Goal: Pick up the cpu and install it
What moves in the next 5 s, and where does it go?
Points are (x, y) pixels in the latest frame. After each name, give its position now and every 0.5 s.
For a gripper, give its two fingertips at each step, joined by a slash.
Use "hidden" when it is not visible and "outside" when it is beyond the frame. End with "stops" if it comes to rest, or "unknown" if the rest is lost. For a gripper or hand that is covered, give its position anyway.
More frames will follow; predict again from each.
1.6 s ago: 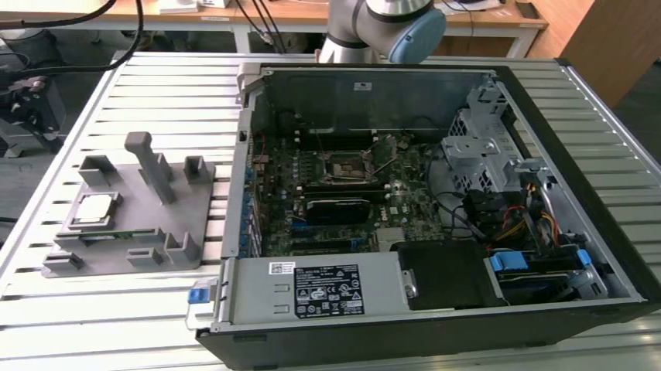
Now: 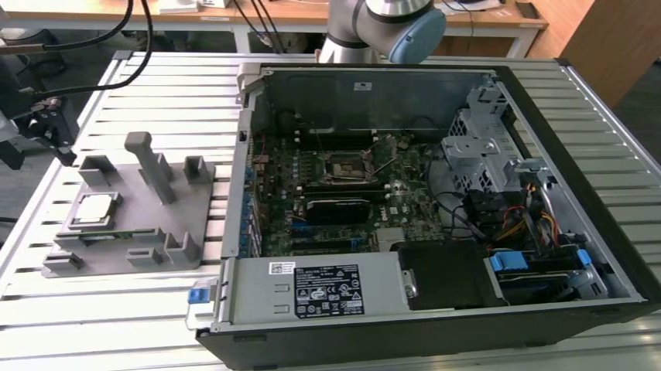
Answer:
gripper: (74, 167)/(29, 169) (77, 169)/(32, 172) (79, 171)/(34, 174) (80, 173)/(35, 175) (81, 175)/(37, 177) (83, 176)/(39, 179) (84, 178)/(41, 181) (88, 181)/(42, 184) (92, 183)/(44, 186) (94, 187)/(47, 190) (96, 189)/(50, 192)

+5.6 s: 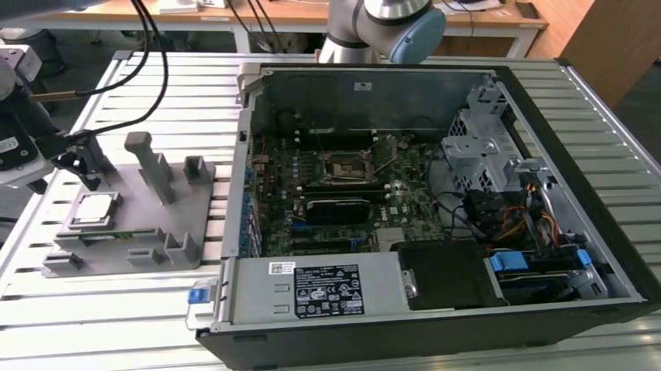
gripper: (98, 191)/(51, 194) (100, 193)/(54, 196) (104, 196)/(56, 199) (107, 197)/(57, 200) (108, 198)/(59, 202) (110, 200)/(61, 204) (111, 201)/(62, 205) (113, 203)/(64, 206) (114, 204)/(66, 207) stops

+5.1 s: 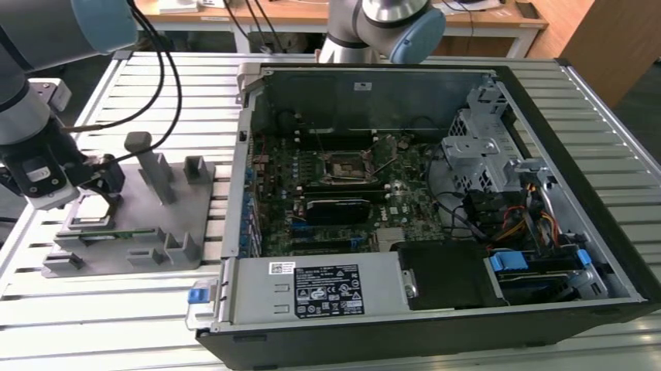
gripper: (117, 207)/(71, 209) (119, 208)/(73, 210) (120, 210)/(75, 212) (119, 211)/(78, 213) (117, 212)/(82, 213) (116, 212)/(81, 214) (116, 212)/(81, 214) (113, 212)/(83, 214) (112, 211)/(82, 212) (110, 208)/(80, 210) (108, 206)/(77, 207)

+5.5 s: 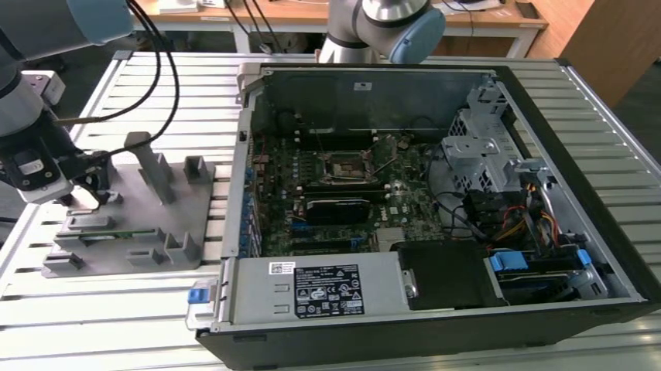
silver square CPU: (85, 200) (83, 198) (82, 197) (81, 195) (80, 194) (78, 192) (77, 191) (76, 190) (74, 188) stops
gripper: (107, 204)/(76, 206) (105, 202)/(74, 203) (104, 200)/(73, 202) (103, 199)/(72, 200) (102, 198)/(71, 199) (102, 197)/(70, 198) (101, 197)/(70, 198) (101, 195)/(69, 197) (99, 194)/(67, 195) stops

